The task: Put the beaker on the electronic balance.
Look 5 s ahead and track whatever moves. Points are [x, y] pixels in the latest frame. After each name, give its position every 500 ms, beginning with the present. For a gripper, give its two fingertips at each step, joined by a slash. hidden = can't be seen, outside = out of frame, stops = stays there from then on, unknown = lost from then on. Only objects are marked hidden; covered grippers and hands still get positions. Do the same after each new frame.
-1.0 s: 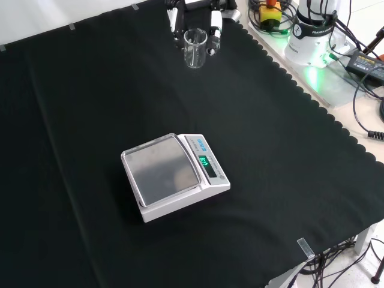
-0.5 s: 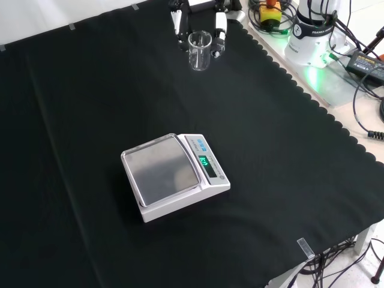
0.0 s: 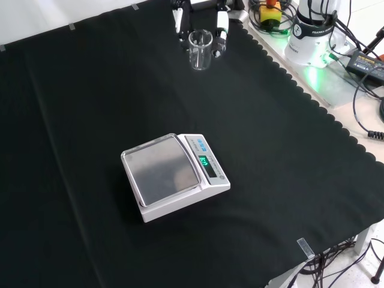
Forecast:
clear glass beaker: [200, 50] [187, 69] [173, 88] [159, 109] [147, 134] [141, 149] [141, 151] [143, 151] [143, 155] [142, 161] [140, 159]
robot gripper: [185, 47]/[216, 53] [172, 65]/[202, 73] [158, 84]/[189, 92] [145, 105]/[175, 114] [132, 130]/[162, 139] [128, 144]/[155, 153] [130, 146]/[155, 156] [133, 146]/[157, 156] [134, 149]/[156, 160] [131, 155]/[154, 167] [126, 151]/[155, 165]

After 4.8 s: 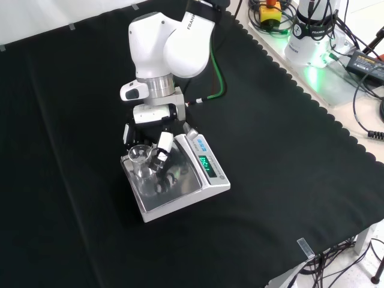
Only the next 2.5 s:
clear glass beaker: [142, 161] [138, 156] [136, 154] stops
robot gripper: [131, 155]/[154, 167] [119, 146]/[155, 162] [113, 137]/[154, 158] [111, 128]/[153, 144] [117, 93]/[162, 100] [127, 41]/[177, 38]

